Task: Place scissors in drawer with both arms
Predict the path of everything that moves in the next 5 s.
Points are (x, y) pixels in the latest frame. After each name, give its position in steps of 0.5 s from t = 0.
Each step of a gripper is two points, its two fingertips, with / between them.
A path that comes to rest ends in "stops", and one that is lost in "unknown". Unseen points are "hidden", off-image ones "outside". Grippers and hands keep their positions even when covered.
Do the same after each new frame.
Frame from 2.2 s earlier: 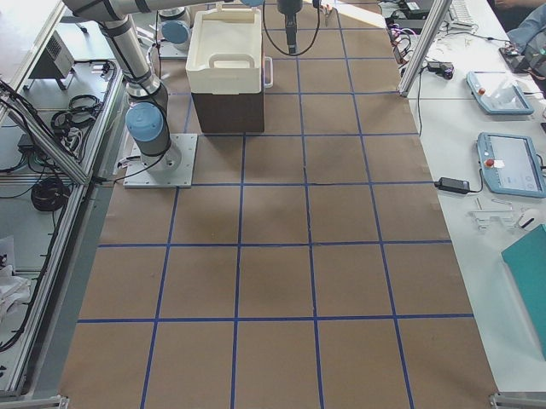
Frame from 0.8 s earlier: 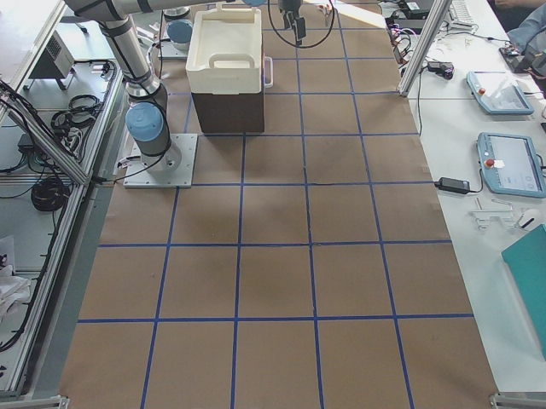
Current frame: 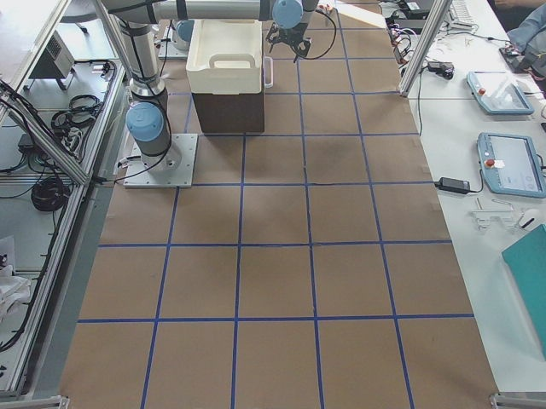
wooden drawer with white handle: (243, 78) (243, 78) (243, 78) (243, 78) (243, 78) (243, 78) (243, 78) (245, 78) (248, 78) (252, 78) (259, 78)
robot's left gripper: outside outside outside/(312, 0) (333, 4)/(317, 5) (333, 11)/(317, 11) (333, 15)/(318, 15) (332, 17)/(317, 17) (330, 17)/(320, 17) (328, 15)/(323, 15) (329, 10)/(324, 10) (328, 3)/(322, 3)
robot's right gripper: (272, 50)/(294, 60) (274, 61)/(295, 67) (277, 67)/(296, 72) (277, 66)/(294, 72) (274, 69)/(290, 77) (269, 70)/(285, 78) (267, 72)/(282, 79) (265, 75)/(278, 82) (269, 76)/(281, 82) (277, 78)/(289, 83) (284, 79)/(296, 84)

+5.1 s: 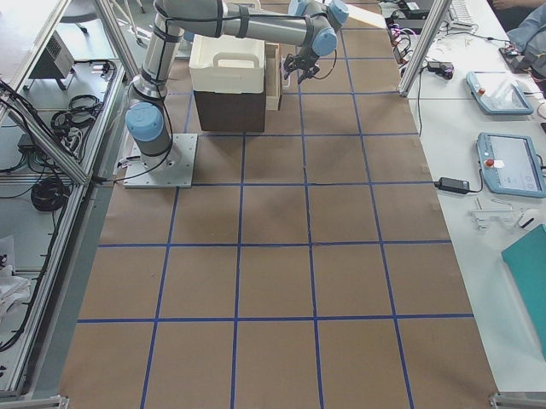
wooden drawer with white handle: (259, 78) (266, 78) (273, 78) (278, 78) (283, 78) (286, 79) stops
robot's left gripper: (327, 2)/(322, 2) outside outside outside outside (321, 2)/(315, 2) (319, 9)/(312, 8) (315, 14)/(308, 14) (311, 22)/(304, 22) (302, 38)/(295, 37) (294, 50)/(286, 49)
robot's right gripper: (284, 80)/(297, 84) (293, 81)/(305, 84) (299, 81)/(311, 84) (305, 82)/(316, 84) (309, 83)/(321, 84) (313, 84)/(325, 85) (316, 84)/(327, 84) (317, 80)/(338, 80) (320, 74)/(342, 73) (310, 68)/(334, 73) (300, 63)/(316, 76)

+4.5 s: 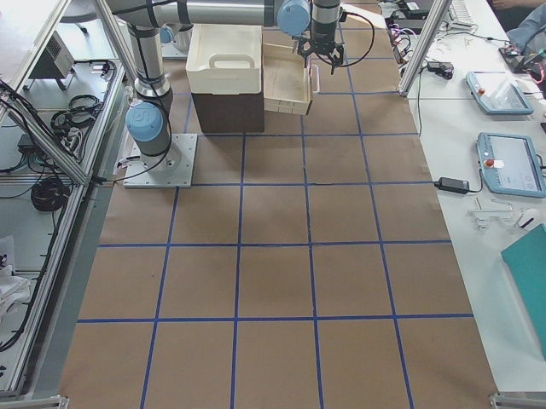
robot's left gripper: (302, 38)/(295, 38) (293, 51)/(286, 50) (290, 61)/(283, 60) (287, 68)/(280, 66) (289, 71)/(281, 69) (299, 59)/(278, 59) (304, 35)/(285, 41) (304, 10)/(296, 20) outside/(301, 2) outside outside
robot's right gripper: (309, 68)/(334, 74) (300, 63)/(316, 76) (293, 62)/(298, 78) (291, 52)/(291, 69) (284, 43)/(284, 59) (292, 46)/(293, 62) stops

